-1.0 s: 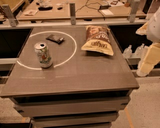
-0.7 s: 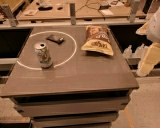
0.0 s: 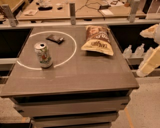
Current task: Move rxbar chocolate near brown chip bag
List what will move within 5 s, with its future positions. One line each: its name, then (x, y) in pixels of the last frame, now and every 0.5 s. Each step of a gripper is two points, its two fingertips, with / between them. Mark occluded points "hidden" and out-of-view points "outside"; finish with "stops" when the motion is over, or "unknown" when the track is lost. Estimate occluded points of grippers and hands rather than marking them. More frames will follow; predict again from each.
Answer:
white robot gripper with yellow fingers: (140, 74)/(141, 34) (133, 76)/(138, 38) (125, 77)/(136, 43) (117, 75)/(133, 45) (112, 73)/(133, 46) (101, 71)/(124, 47) (81, 67)/(109, 48) (63, 63)/(93, 44) (51, 61)/(82, 41) (49, 60)/(80, 40) (48, 60)/(77, 40)

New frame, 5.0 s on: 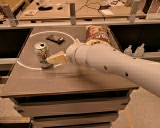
white robot gripper with yellow fingers: (48, 60)/(77, 40) (51, 58)/(79, 38) (53, 55)/(80, 36) (53, 52)/(79, 33) (48, 47)/(72, 29) (43, 42)/(69, 29) (39, 40)/(65, 30) (39, 40)/(63, 31) (41, 40)/(62, 33) (49, 35)/(57, 31) (48, 29)/(52, 27)

